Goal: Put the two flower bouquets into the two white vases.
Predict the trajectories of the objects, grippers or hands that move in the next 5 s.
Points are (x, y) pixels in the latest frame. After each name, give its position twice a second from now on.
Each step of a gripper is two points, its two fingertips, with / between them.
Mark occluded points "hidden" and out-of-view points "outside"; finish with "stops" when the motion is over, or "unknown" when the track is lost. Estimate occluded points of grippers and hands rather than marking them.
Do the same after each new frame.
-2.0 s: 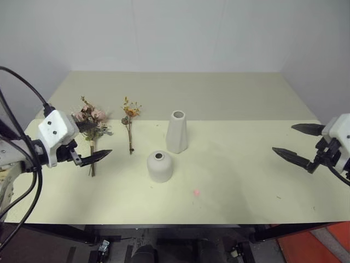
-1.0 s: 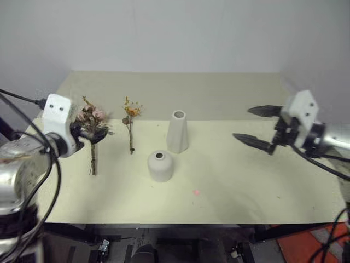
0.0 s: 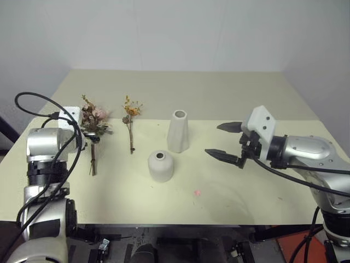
pink rose bouquet: (92, 127) (92, 129) (97, 90) (107, 24) (121, 27) (136, 31) (145, 35) (153, 38) (168, 38) (181, 47) (185, 53)
left gripper: (78, 142)/(98, 139) (87, 142)/(92, 142) (97, 105)/(100, 105) (117, 37)/(120, 38) (131, 42)/(134, 42) (146, 47)/(149, 47) (155, 52)/(157, 52) (162, 57)/(165, 58) (174, 58)/(177, 59) (182, 70)/(185, 72) (184, 81)/(187, 83)
right gripper: (217, 127)/(205, 150) (219, 130)/(206, 152) (220, 130)/(206, 152) (223, 130)/(208, 152) (232, 132)/(215, 153) (240, 134)/(222, 154) (243, 135)/(224, 154) (245, 136)/(226, 156) stops

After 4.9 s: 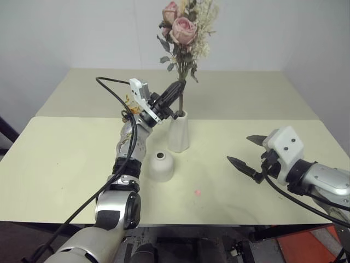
pink rose bouquet: (184, 52) (189, 59) (173, 77) (176, 78) (184, 78) stops
yellow flower bouquet: (130, 120) (130, 120) (130, 120) (130, 120) (130, 120) (130, 120) (130, 120) (128, 119) (97, 63) (118, 50) (142, 68)
left gripper: (184, 79)/(186, 81) (186, 89)/(189, 91) (168, 93)/(189, 94) (154, 100)/(171, 108) (130, 101)/(150, 104) (120, 114)/(140, 116) (120, 128)/(137, 127) (125, 129)/(131, 128) (109, 85)/(112, 86) (130, 80)/(132, 82) (148, 97)/(151, 99)
right gripper: (246, 138)/(227, 157) (246, 140)/(227, 159) (245, 139)/(227, 157) (244, 139)/(225, 158) (242, 138)/(224, 157) (239, 136)/(222, 156) (243, 133)/(225, 153) (247, 132)/(228, 152) (247, 138)/(230, 158) (243, 142)/(227, 165) (240, 144)/(224, 167)

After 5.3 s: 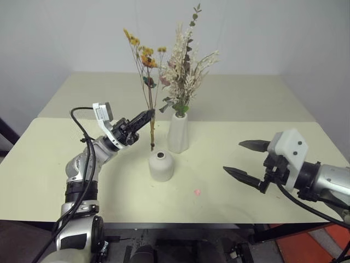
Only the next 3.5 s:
yellow flower bouquet: (149, 82) (156, 87) (161, 89) (160, 89) (161, 92) (164, 100) (169, 109) (176, 118)
left gripper: (153, 109)/(155, 111) (159, 113)/(161, 115) (163, 115)/(165, 117) (163, 116)/(165, 118) (163, 119)/(165, 121) (164, 125)/(166, 127) (166, 129)/(168, 133) (155, 129)/(159, 141)
right gripper: (238, 144)/(223, 167) (241, 143)/(225, 167) (243, 143)/(226, 166) (242, 143)/(226, 166) (243, 143)/(227, 166) (244, 144)/(227, 167) (244, 145)/(227, 167) (245, 145)/(229, 169)

